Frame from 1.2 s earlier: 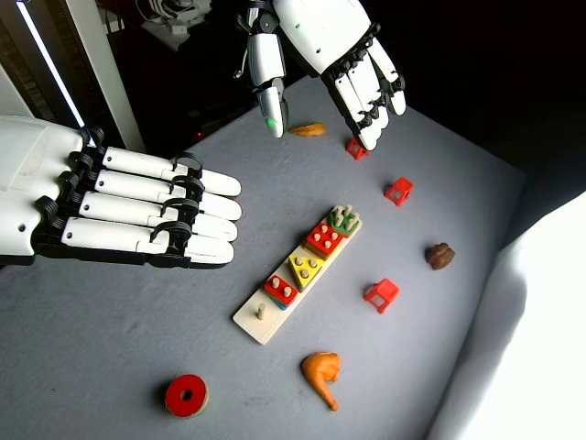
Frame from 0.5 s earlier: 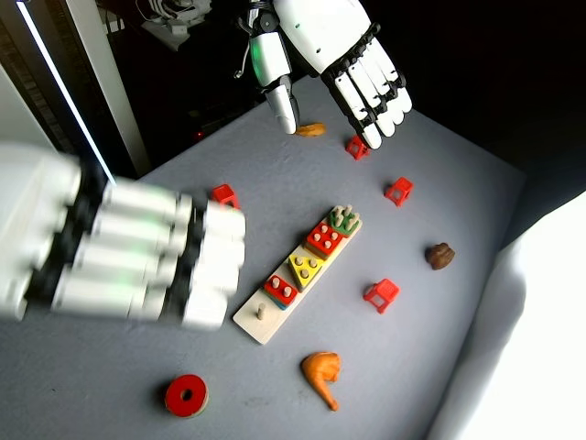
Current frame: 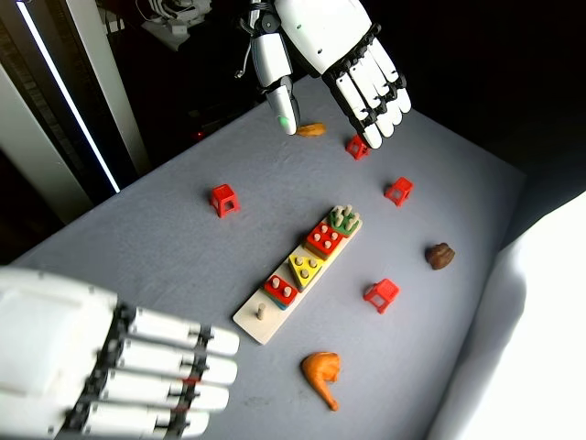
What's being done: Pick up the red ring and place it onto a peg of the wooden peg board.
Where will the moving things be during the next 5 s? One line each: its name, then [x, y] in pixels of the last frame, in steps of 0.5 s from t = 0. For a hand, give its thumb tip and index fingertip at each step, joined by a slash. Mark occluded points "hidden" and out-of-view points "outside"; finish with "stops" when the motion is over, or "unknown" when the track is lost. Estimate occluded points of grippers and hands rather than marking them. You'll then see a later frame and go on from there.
red ring: [187, 396] [187, 396] [187, 396] [187, 396] [187, 396] hidden [208, 396] hidden hidden hidden hidden
left robot hand: [142, 339]/[238, 343] [165, 362]/[248, 362] [165, 392]/[241, 407] [166, 395]/[242, 404] [167, 391]/[227, 389] [176, 392]/[216, 390] [209, 365]/[249, 363] [243, 314]/[281, 311] [245, 302]/[284, 296] stops

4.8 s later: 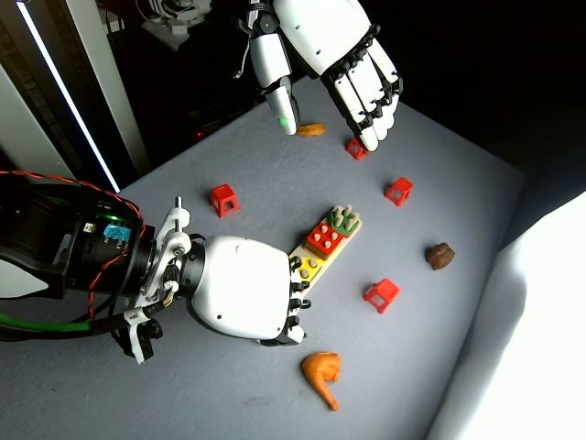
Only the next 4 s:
left robot hand: [244, 301]/[283, 295] [244, 303]/[283, 297] [242, 306]/[281, 300] [241, 307]/[286, 301] [233, 314]/[280, 309] [226, 320]/[274, 317] [183, 316]/[247, 320] [110, 330]/[181, 337] [110, 328]/[179, 336]

